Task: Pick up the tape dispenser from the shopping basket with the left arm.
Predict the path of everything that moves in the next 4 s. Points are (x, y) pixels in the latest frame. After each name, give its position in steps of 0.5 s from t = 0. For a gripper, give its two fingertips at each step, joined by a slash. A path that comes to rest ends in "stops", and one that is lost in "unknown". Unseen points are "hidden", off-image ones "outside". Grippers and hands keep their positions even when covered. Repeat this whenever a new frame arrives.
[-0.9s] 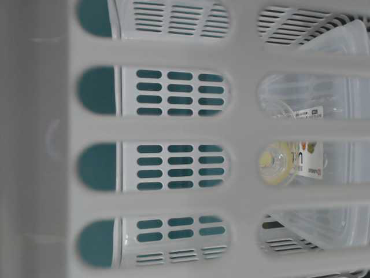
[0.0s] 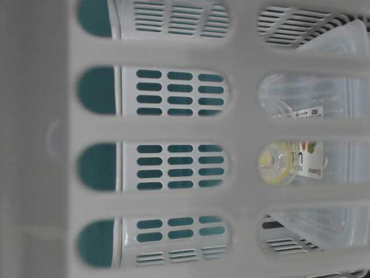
clear tape dispenser with yellowish tape: (276, 148) (276, 148) (276, 148) (276, 148) (277, 146) (241, 141) (65, 125) hidden hidden
black robot gripper: outside (133, 182)/(127, 186) (193, 162)/(182, 169) (260, 160)/(247, 163) (311, 168)/(300, 166) (275, 161)/(266, 159) (101, 152)/(94, 151) outside outside

